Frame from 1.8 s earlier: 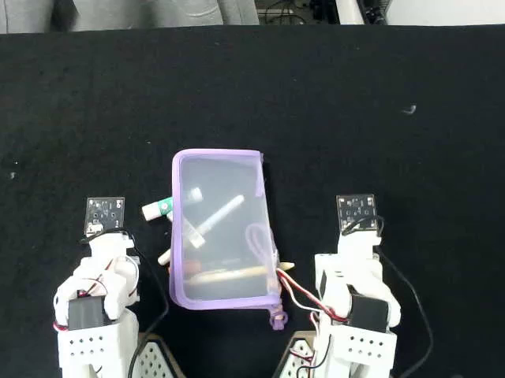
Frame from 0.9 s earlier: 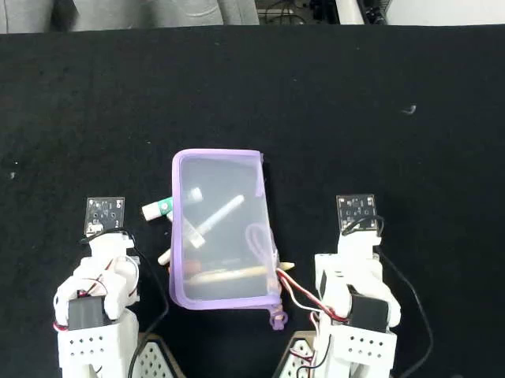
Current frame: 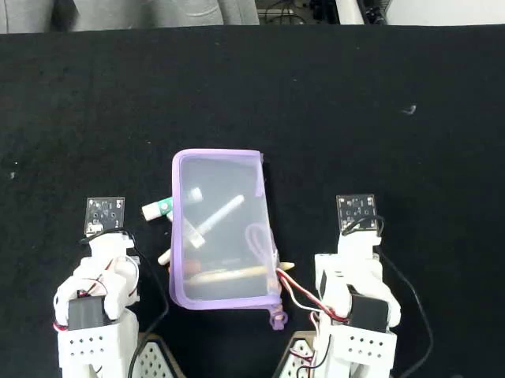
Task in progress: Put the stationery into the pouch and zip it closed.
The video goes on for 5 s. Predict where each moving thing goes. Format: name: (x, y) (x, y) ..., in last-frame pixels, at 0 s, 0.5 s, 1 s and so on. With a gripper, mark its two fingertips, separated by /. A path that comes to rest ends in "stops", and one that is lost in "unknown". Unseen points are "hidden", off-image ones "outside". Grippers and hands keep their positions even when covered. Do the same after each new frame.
purple translucent zipper pouch: (223, 229) (223, 229) (223, 229) (223, 229) (223, 229) (223, 229) (223, 228) (230, 207) (242, 172) (249, 156) (255, 155)
right gripper: (346, 237)/(351, 236) (346, 237)/(351, 236) (346, 237)/(351, 236) (339, 239)/(345, 235) (322, 242)/(353, 208) (280, 279)/(291, 221) (243, 307)/(234, 249) (244, 281)/(244, 231) (261, 233)/(275, 186) (280, 208)/(307, 172) (305, 198)/(343, 176)

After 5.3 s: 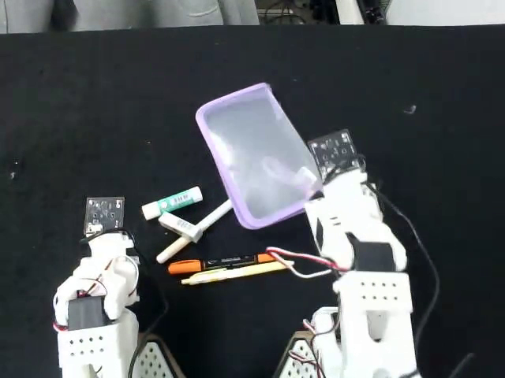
purple translucent zipper pouch: (260, 155) (260, 156) (260, 156) (260, 156) (260, 156) (258, 149) (259, 159) (274, 174) (310, 166) (361, 174) (327, 185)
right gripper: (324, 194)/(371, 178) (317, 213)/(353, 198) (323, 209)/(359, 199) (318, 195)/(344, 187) (313, 180)/(330, 174) (312, 162)/(322, 158) (319, 154)/(325, 151) (336, 146)/(342, 143) (358, 128)/(364, 125) (394, 128)/(400, 126) (344, 154)/(349, 150)

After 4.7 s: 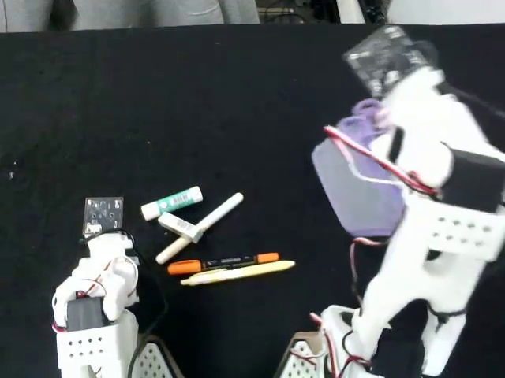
purple translucent zipper pouch: (362, 176) (304, 190) (258, 202) (258, 202) (257, 202) (255, 199) (259, 204) (273, 215) (303, 222) (324, 215) (324, 215)
green and white glue stick: (172, 203) (169, 197) (167, 191) (167, 191) (167, 191) (166, 188) (167, 191) stops
white eraser: (180, 227) (174, 222) (170, 218) (170, 218) (170, 218) (167, 215) (175, 222) (179, 226) stops
right gripper: (389, 132)/(395, 128) (314, 169)/(319, 165) (253, 199)/(260, 188) (234, 195)/(248, 166) (193, 189)/(206, 160) (174, 189)/(184, 169) (182, 192)/(188, 180) (205, 209)/(208, 203) (251, 235)/(255, 229) (279, 246)/(283, 241) (279, 247)/(283, 243)

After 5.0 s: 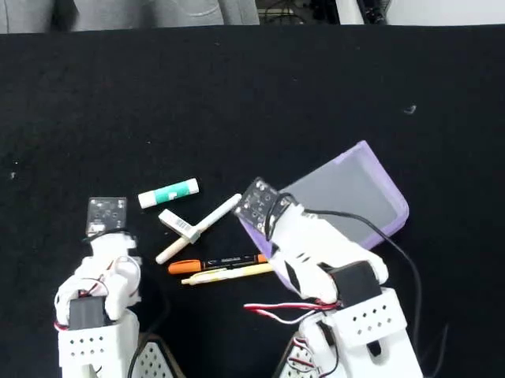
purple translucent zipper pouch: (324, 215) (327, 216) (329, 217) (332, 220) (332, 220) (332, 220) (335, 218) (337, 217) (339, 215) (317, 198) (293, 176)
left gripper: (118, 238)/(123, 239) (162, 227)/(168, 230) (193, 216)/(212, 235) (214, 209)/(249, 247) (226, 207)/(256, 249) (229, 206)/(257, 250) (240, 216)/(260, 247) (251, 227)/(263, 245) (263, 238)/(266, 243) (240, 200)/(243, 206) (219, 173)/(222, 180)
right gripper: (279, 247)/(283, 243) (279, 247)/(284, 241) (275, 250)/(279, 244) (270, 255)/(273, 249) (272, 255)/(275, 249) (272, 255)/(275, 249) (273, 255)/(276, 248) (273, 254)/(276, 248) (274, 254)/(277, 247) (286, 244)/(290, 238) (304, 234)/(309, 229)

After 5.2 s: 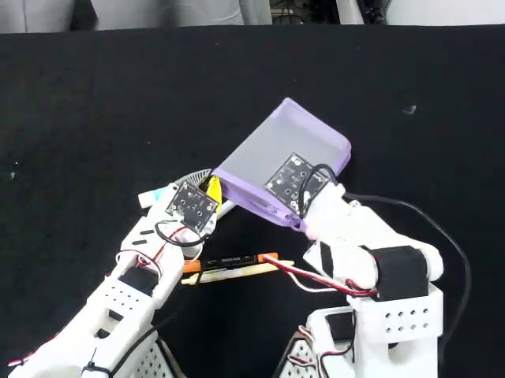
purple translucent zipper pouch: (282, 165) (283, 161) (289, 162) (305, 167) (326, 160) (322, 156) (278, 131) (194, 103) (94, 100) (43, 105) (45, 103)
yellow ballpoint pen: (238, 273) (238, 273) (238, 273) (238, 273) (238, 273) (238, 273) (238, 273) (238, 273) (238, 273) (238, 276) (240, 284)
left gripper: (211, 169)/(215, 176) (212, 169)/(216, 174) (226, 176)/(230, 182) (257, 206)/(263, 212) (270, 191)/(275, 196) (265, 171)/(269, 175) (229, 140)/(234, 143) (145, 106)/(150, 107) (75, 94)/(80, 94) outside outside
right gripper: (315, 231)/(320, 226) (331, 223)/(336, 218) (342, 224)/(346, 220) (342, 224)/(346, 220) (339, 235)/(344, 230) (338, 239)/(352, 228) (345, 240)/(396, 208) (328, 228)/(399, 181) (262, 231)/(300, 189) (229, 256)/(243, 224) (230, 254)/(236, 235)

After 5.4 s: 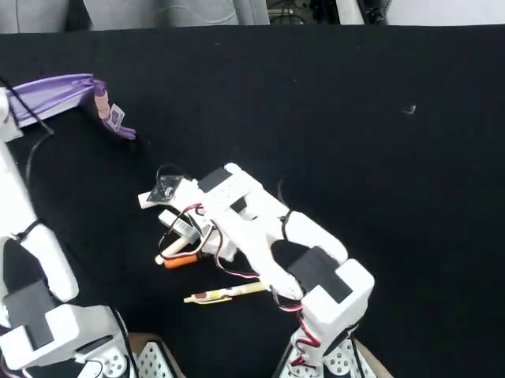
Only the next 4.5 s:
purple translucent zipper pouch: (47, 102) (109, 91) (173, 87) (193, 96) (214, 105) (230, 112) stops
orange and black marker: (219, 251) (224, 237) (286, 177) (267, 154) (248, 131) (232, 107) (232, 85) (228, 82) (235, 80) (227, 55)
white eraser: (179, 226) (175, 215) stops
left gripper: (0, 116)/(4, 114) (58, 91)/(62, 91) (121, 83)/(125, 84) (143, 89)/(147, 90) (165, 95)/(169, 97) (183, 99)/(187, 101) stops
right gripper: (231, 254)/(230, 244) (235, 245)/(239, 236) (292, 192)/(301, 185) (267, 164)/(279, 157) (241, 135)/(257, 129) (222, 109)/(240, 103) (225, 95)/(239, 89) (224, 96)/(237, 90) (229, 95)/(243, 88) (221, 67)/(235, 61)

